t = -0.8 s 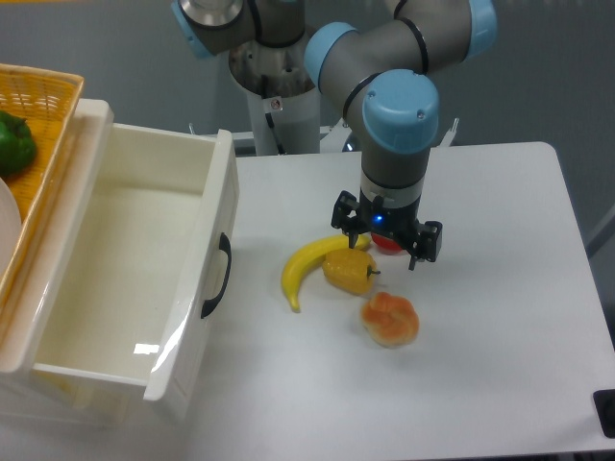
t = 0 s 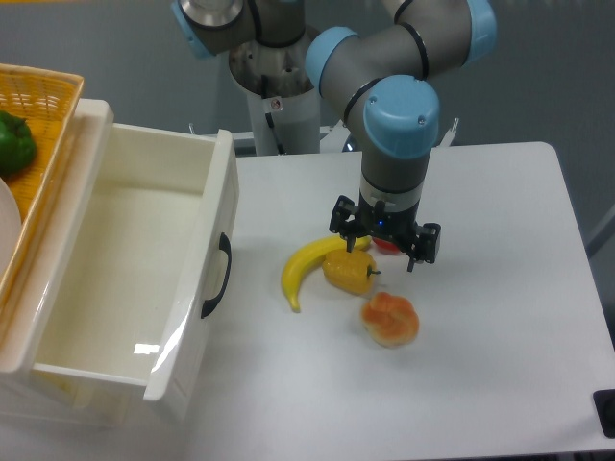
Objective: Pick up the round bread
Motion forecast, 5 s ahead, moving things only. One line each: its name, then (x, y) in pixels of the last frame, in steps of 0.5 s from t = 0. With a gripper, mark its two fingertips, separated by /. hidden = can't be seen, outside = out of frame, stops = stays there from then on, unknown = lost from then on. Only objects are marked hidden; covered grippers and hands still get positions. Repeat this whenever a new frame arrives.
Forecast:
gripper: (406, 266)/(351, 247) (403, 271)/(348, 257) (403, 288)/(348, 277) (407, 305)/(356, 295) (415, 316)/(365, 307) (414, 321)/(365, 313) (413, 323)/(364, 314) (412, 325)/(364, 316) (411, 326)/(363, 317) (405, 326)/(368, 318) (387, 323)/(387, 323)

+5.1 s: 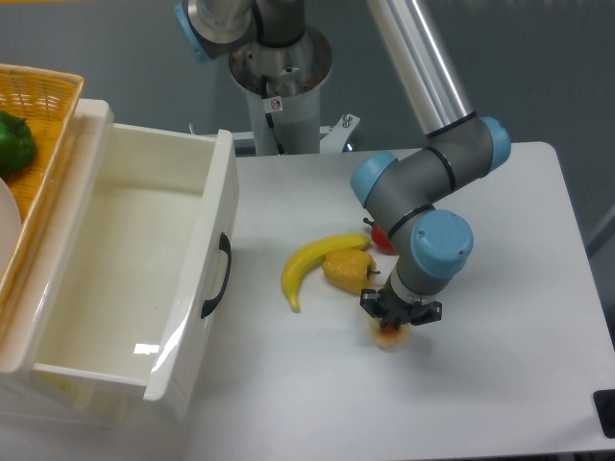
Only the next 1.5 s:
round bread roll: (389, 327) (388, 319) (386, 311) (375, 305)
gripper: (388, 323)/(388, 323) (397, 320)/(397, 320) (386, 306)/(386, 306) (371, 301)/(371, 301)

